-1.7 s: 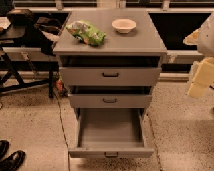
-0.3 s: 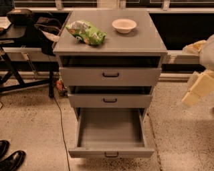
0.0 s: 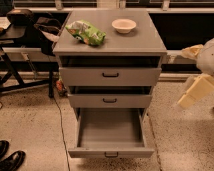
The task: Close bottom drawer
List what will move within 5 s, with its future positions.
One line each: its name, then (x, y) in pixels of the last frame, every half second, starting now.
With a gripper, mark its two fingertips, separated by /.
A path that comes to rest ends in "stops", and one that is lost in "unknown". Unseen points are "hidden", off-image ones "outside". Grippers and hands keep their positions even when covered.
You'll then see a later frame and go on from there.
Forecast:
robot gripper with yellow fingers: (176, 109)/(182, 52) (167, 115)/(171, 62) (158, 121)/(162, 71) (149, 127)/(155, 79) (143, 134)/(151, 89) (136, 140)/(147, 98) (133, 147)/(143, 107) (131, 152)/(141, 114) (130, 154)/(140, 117) (129, 156)/(139, 119) (127, 158)/(136, 125)

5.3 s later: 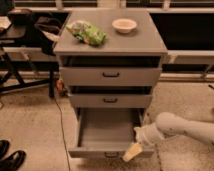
robot gripper with yellow fingers: (125, 160)/(134, 129) (124, 158)/(132, 135) (124, 157)/(129, 142) (126, 152)/(127, 148) (126, 152)/(126, 150) (125, 156)/(125, 154) (124, 159)/(125, 156) (123, 159)/(124, 157) (123, 160)/(123, 158) (122, 161)/(123, 159) (122, 162)/(123, 160)

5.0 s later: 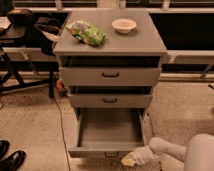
gray drawer with black handle: (111, 133) (111, 133) (111, 133) (111, 132) (111, 129) (111, 129) (111, 128) (111, 125) (111, 121) (111, 119) (111, 119)
robot gripper with yellow fingers: (122, 162)/(123, 160) (122, 162)/(122, 159) (121, 161)/(122, 159) (121, 160)/(121, 157) (120, 157)/(121, 154) (120, 156)/(120, 153) (119, 152)/(120, 150) (118, 146)/(119, 144) (117, 142)/(118, 140) (117, 139)/(117, 137) (116, 139)/(117, 137)

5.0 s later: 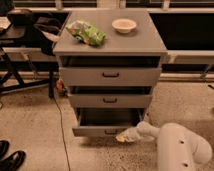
robot gripper with yellow fingers: (116, 139)/(117, 137) (115, 132)/(116, 130) (113, 127)/(114, 125) (114, 127)/(114, 125) (114, 127)/(115, 125) (115, 129)/(116, 127) (115, 129)/(116, 127) (114, 126)/(115, 124) (114, 123)/(115, 121) (117, 127)/(118, 125) (117, 129)/(118, 127)

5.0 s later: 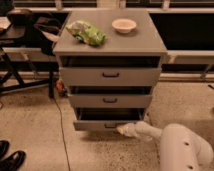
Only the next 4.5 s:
robot gripper with yellow fingers: (117, 129)/(118, 127) (117, 128)/(117, 126) (116, 126)/(117, 124) (115, 123)/(116, 122) (115, 123)/(116, 121) (115, 123)/(117, 121) (113, 124)/(118, 120) (109, 129)/(121, 119) (108, 129)/(124, 117) (108, 126)/(125, 112)

